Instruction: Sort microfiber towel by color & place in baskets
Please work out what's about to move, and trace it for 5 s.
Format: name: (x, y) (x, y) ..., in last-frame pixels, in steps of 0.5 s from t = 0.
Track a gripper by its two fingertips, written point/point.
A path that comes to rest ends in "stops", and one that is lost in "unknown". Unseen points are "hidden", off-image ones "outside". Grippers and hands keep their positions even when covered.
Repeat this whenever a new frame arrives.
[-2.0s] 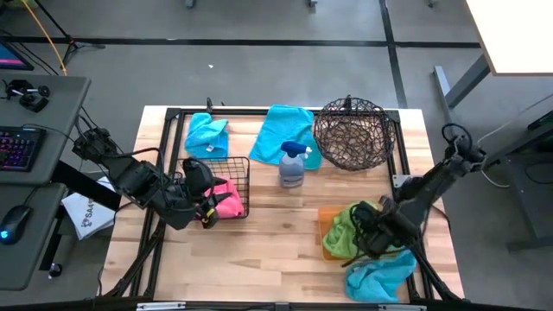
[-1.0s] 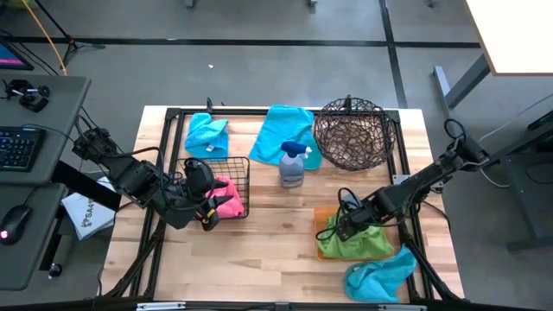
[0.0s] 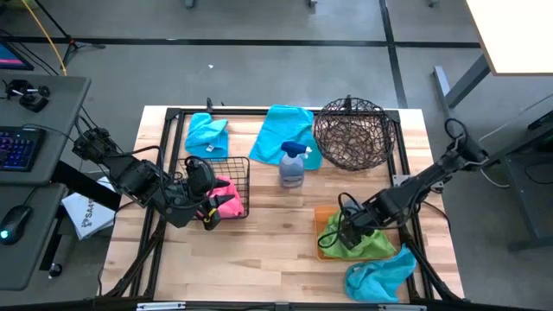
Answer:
blue microfiber towel: (206, 136) (206, 136) (206, 136) (206, 136) (206, 136) (211, 140) (232, 102) (259, 92) (282, 117) (288, 127) (309, 124)
robot's left gripper: (230, 184)/(234, 195) (236, 176)/(242, 185) (212, 128)/(220, 132) (205, 129)/(214, 132) (200, 134)/(210, 136) (212, 147)/(213, 148) (220, 95)/(220, 95) (242, 97)/(242, 97) (266, 120)/(266, 120) (285, 137)/(285, 137) (286, 134)/(285, 139)
robot's right gripper: (349, 240)/(359, 234) (352, 217)/(361, 210) (342, 198)/(350, 189) (335, 179)/(345, 174) (333, 169)/(344, 165) (328, 169)/(338, 164) (305, 151)/(312, 144) (293, 131)/(296, 122) (290, 131)/(293, 116) (290, 137)/(292, 119) (290, 132)/(291, 131)

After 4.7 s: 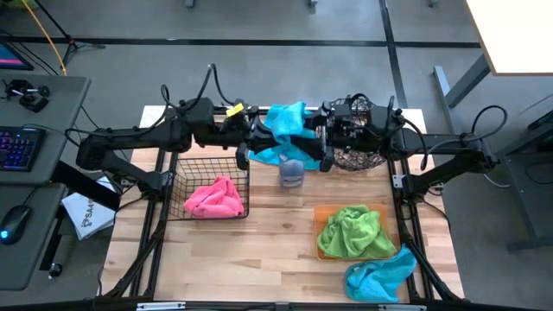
blue microfiber towel: (290, 131) (321, 120) (353, 108) (357, 122) (352, 131) (346, 135) stops
blue microfiber towel: (379, 276) (379, 276) (379, 276) (379, 276) (379, 276) (379, 276) (379, 276) (379, 276) (379, 277) (375, 279) (363, 292)
robot's left gripper: (286, 138)/(285, 138) (277, 132)/(276, 142) (227, 121)/(232, 131) (233, 138)/(237, 146) (230, 139)/(232, 147) stops
robot's right gripper: (291, 139)/(291, 123) (297, 129)/(297, 129) (358, 108)/(358, 108) (360, 118)/(360, 118) (355, 127)/(360, 127) (345, 142)/(356, 141) (332, 189)/(335, 185) (369, 289)/(381, 282) (370, 292)/(387, 287) (361, 287)/(377, 281) (366, 298)/(367, 297)

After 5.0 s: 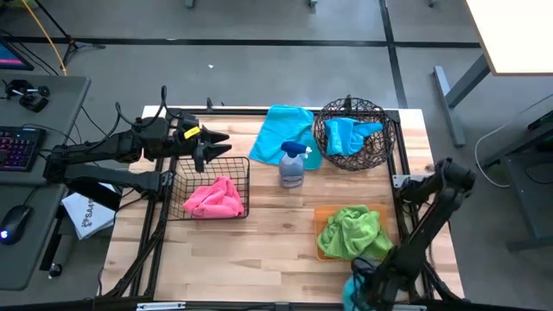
blue microfiber towel: (363, 292) (348, 214) (334, 136) (345, 130) (350, 138) (346, 142) stops
blue microfiber towel: (286, 137) (286, 137) (286, 137) (286, 137) (286, 137) (286, 137) (286, 138) (286, 138) (283, 137) (278, 135) (267, 131)
robot's left gripper: (229, 138)/(231, 146) (229, 130)/(231, 138) (229, 131)/(231, 138) (229, 131)/(231, 138) (229, 130)/(231, 138) (229, 130)/(231, 138) (245, 122)/(251, 128) (269, 126)/(276, 132) (264, 141)/(269, 149) (259, 148)/(261, 151) (256, 114)/(256, 114)
robot's right gripper: (366, 298)/(367, 297) (332, 235)/(332, 235) (347, 129)/(347, 129) (359, 120)/(359, 120) (355, 124)/(364, 122) (337, 105)/(347, 106) (301, 102)/(306, 105) (323, 99)/(326, 101) (330, 105)/(333, 107) stops

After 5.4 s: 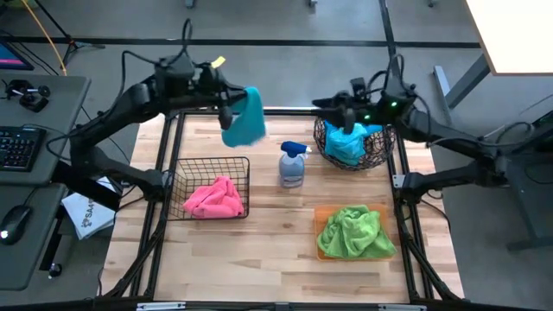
blue microfiber towel: (245, 119) (264, 142) (288, 146) (312, 151) (337, 170) (353, 146) stops
robot's left gripper: (250, 91)/(250, 91) (259, 109)/(259, 109) (259, 108)/(259, 108) (239, 114)/(243, 123) (224, 115)/(230, 126) (228, 110)/(232, 122) (234, 117)/(236, 128) (233, 122)/(234, 135) (225, 118)/(226, 131) (233, 152)/(232, 159) (212, 155)/(212, 155)
robot's right gripper: (313, 112)/(313, 105) (278, 139)/(281, 122) (257, 152)/(259, 139) (301, 138)/(302, 137) (343, 164)/(343, 164) (363, 123)/(363, 123) (356, 136)/(356, 136) (359, 138)/(369, 136) (360, 129)/(373, 128) (348, 120)/(352, 118) (349, 125)/(349, 125)

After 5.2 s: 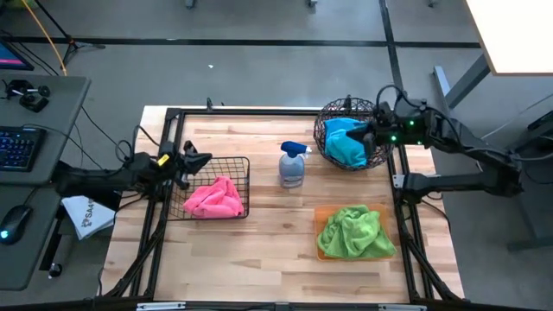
robot's left gripper: (212, 156)/(212, 156) (214, 158)/(214, 158) (214, 159)/(214, 159) (214, 159)/(214, 159) (214, 159)/(214, 159) (215, 159)/(215, 159) (215, 159)/(215, 159) (215, 159)/(215, 159) (220, 173)/(220, 173) stops
robot's right gripper: (346, 134)/(346, 134) (348, 167)/(348, 167) (353, 185)/(353, 185) (352, 182)/(352, 182) (352, 186)/(352, 186) (345, 187)/(345, 187) stops

